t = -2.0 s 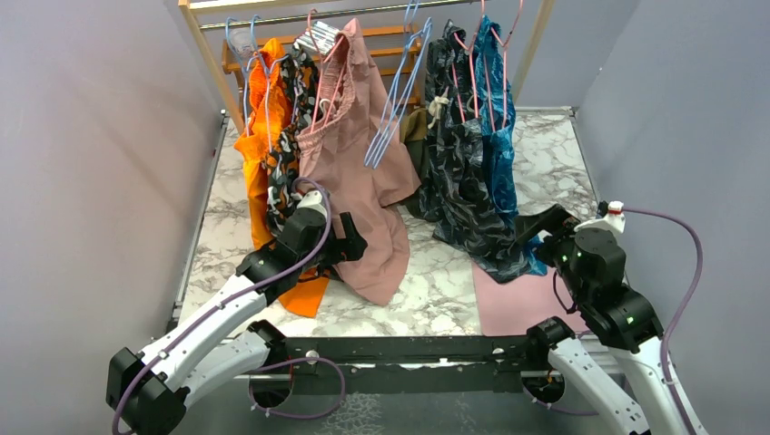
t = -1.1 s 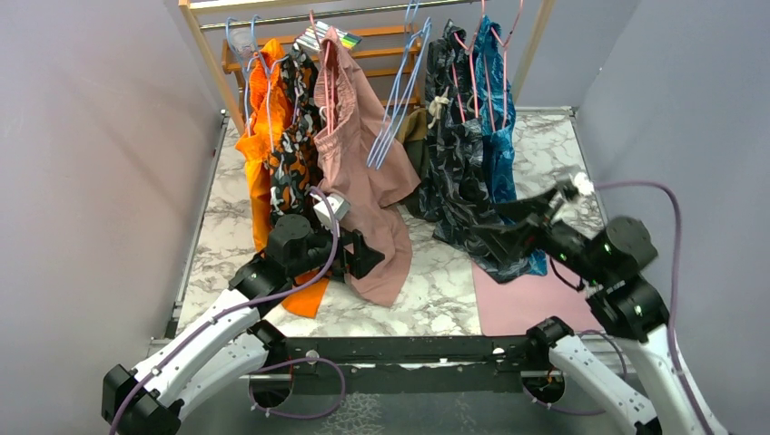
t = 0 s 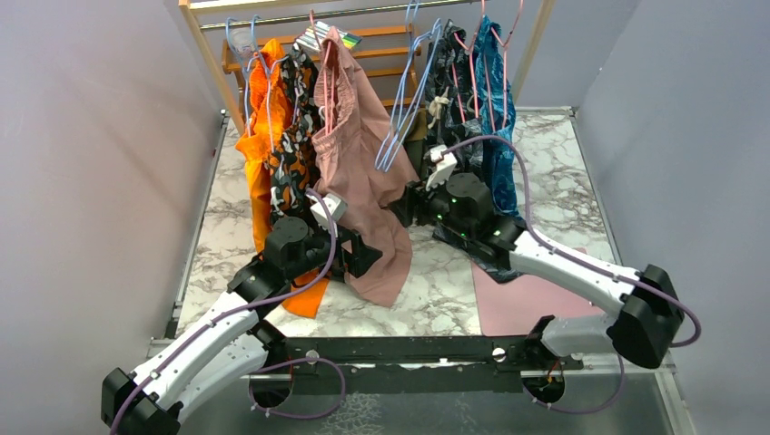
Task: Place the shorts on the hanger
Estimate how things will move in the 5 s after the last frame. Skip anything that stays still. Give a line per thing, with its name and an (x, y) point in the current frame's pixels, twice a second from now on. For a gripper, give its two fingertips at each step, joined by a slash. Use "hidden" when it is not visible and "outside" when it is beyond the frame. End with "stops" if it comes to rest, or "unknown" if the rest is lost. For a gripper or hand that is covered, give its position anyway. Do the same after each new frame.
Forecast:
robot's right gripper: (390, 202)/(408, 194) (385, 184)/(403, 181) (393, 182)/(416, 178) (391, 216)/(410, 201) (383, 234)/(400, 214) (395, 207)/(416, 193) (397, 203)/(414, 194) (402, 204)/(413, 199) (407, 200)/(407, 200) (400, 197)/(406, 194) (402, 210)/(415, 204)

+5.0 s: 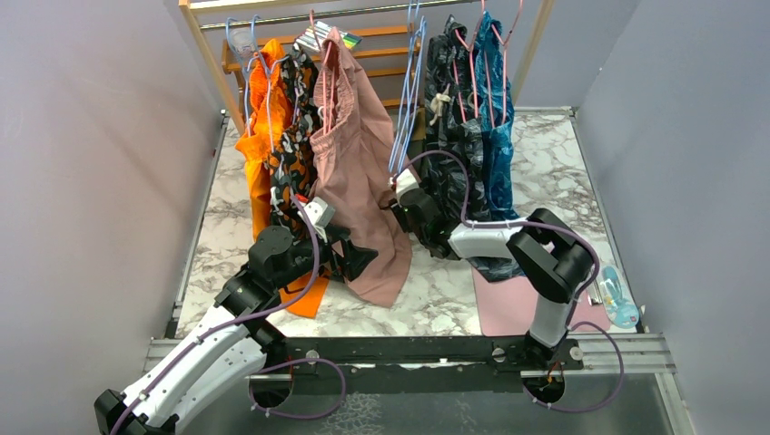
olive green shorts: (421, 178) (421, 178) (421, 178) (416, 183) (416, 190) (420, 192) (425, 193) (418, 210) stops
robot's right gripper: (402, 211)/(415, 204) (407, 206)/(416, 202) (412, 201)/(412, 201) (407, 199)/(407, 199) (412, 217)/(412, 217) (413, 205)/(413, 205) (419, 187)/(419, 187) (433, 187)/(433, 187) (414, 234)/(421, 221) (409, 236)/(423, 224) (408, 239)/(428, 226)

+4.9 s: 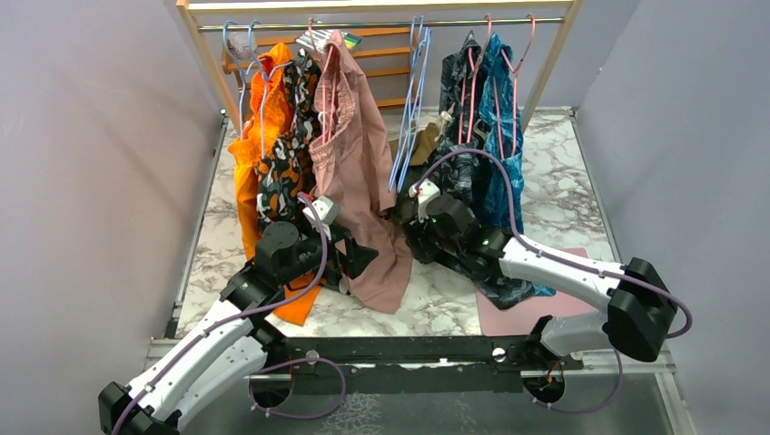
olive green shorts: (417, 211) (418, 211) (419, 207) (419, 212) (416, 240) (426, 288) (440, 217) (426, 272) (412, 279) stops
robot's right gripper: (407, 239)/(428, 226) (424, 232)/(426, 230) (412, 216)/(412, 216) (412, 212)/(412, 212) (418, 208)/(418, 208) (444, 219)/(444, 219) (476, 206)/(477, 206) (428, 250)/(428, 249) (402, 254)/(402, 254) (381, 255)/(384, 248) (403, 260)/(414, 237)

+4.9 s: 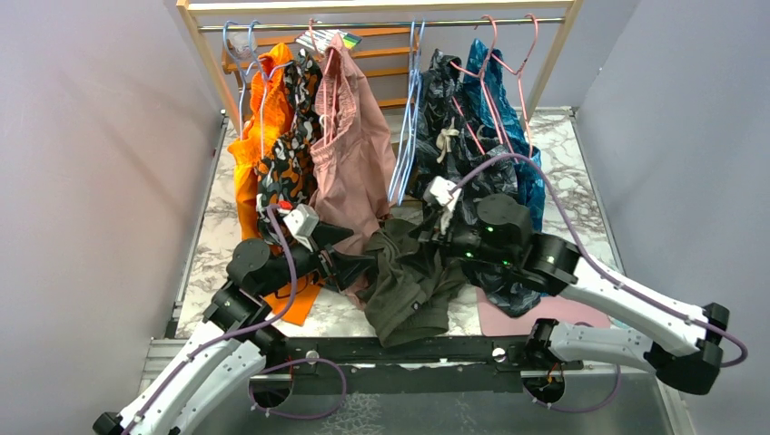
robot's left gripper: (356, 232)/(376, 257) (367, 240)/(388, 260) (377, 253)/(397, 274) (381, 265)/(408, 289) (361, 268)/(392, 285) (344, 269)/(374, 276) (355, 272)/(385, 292) (371, 272)/(398, 297) (374, 274)/(399, 297) (379, 275)/(405, 299) (384, 279)/(387, 282)
robot's right gripper: (396, 257)/(407, 235) (416, 289)/(428, 270) (420, 296)/(431, 278) (429, 290)/(440, 274) (426, 289)/(440, 273) (428, 287)/(442, 270) (424, 295)/(435, 278) (416, 298)/(425, 281) (412, 289)/(416, 282) (412, 282)/(413, 280) (423, 288)/(428, 277)

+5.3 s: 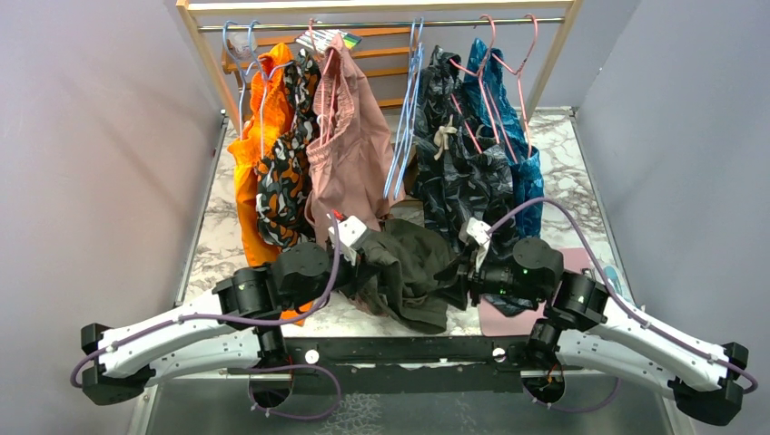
olive green shorts: (405, 273) (409, 272) (414, 272) (416, 272) (417, 272) (417, 267) (417, 260) stops
robot's left gripper: (379, 266)/(380, 266) (392, 263)/(393, 264) (406, 268)/(406, 269) (409, 265)/(409, 266) (415, 269)/(415, 270) (412, 261)/(422, 281) (367, 251)/(391, 278) (400, 273)/(421, 299) (419, 309)/(442, 340) (427, 297)/(458, 320) (430, 305)/(444, 314)
robot's right gripper: (427, 290)/(432, 276) (420, 269)/(425, 247) (424, 264)/(428, 239) (421, 272)/(423, 246) (419, 267)/(422, 243) (419, 251)/(419, 251) (439, 222)/(439, 222) (452, 208)/(452, 208) stops

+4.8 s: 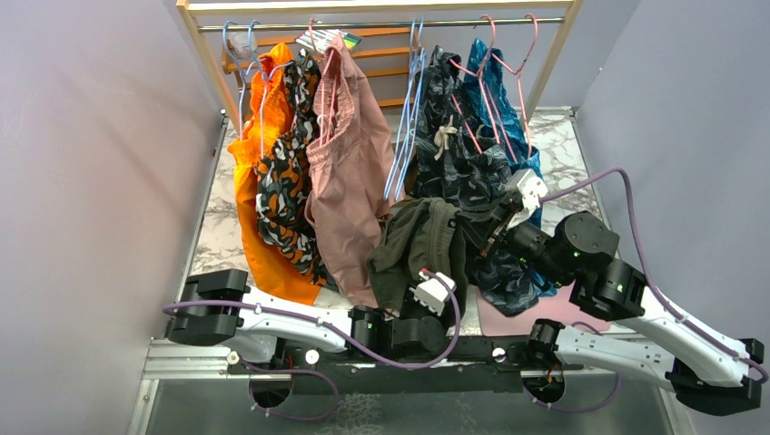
olive green shorts: (421, 256) (423, 255) (427, 254) (403, 249) (397, 261) (400, 241) (401, 254) (398, 289) (415, 275) (419, 274) (403, 294)
robot's left gripper: (429, 302)/(449, 316) (424, 309)/(424, 309) (382, 281)/(382, 281) (339, 209)/(339, 209) (352, 232)/(352, 232) (350, 181)/(350, 181) (359, 220)/(359, 220) (372, 239)/(372, 239) (352, 207)/(352, 207) (348, 214)/(348, 214) (383, 258)/(383, 258)
robot's right gripper: (452, 209)/(452, 209) (458, 211)/(458, 211) (486, 222)/(486, 222) (490, 225)/(490, 225) (463, 259)/(463, 259) (472, 227)/(472, 227) (476, 263)/(476, 263) (469, 265)/(469, 265) (553, 253)/(553, 253) (512, 248)/(512, 248) (454, 246)/(454, 246)

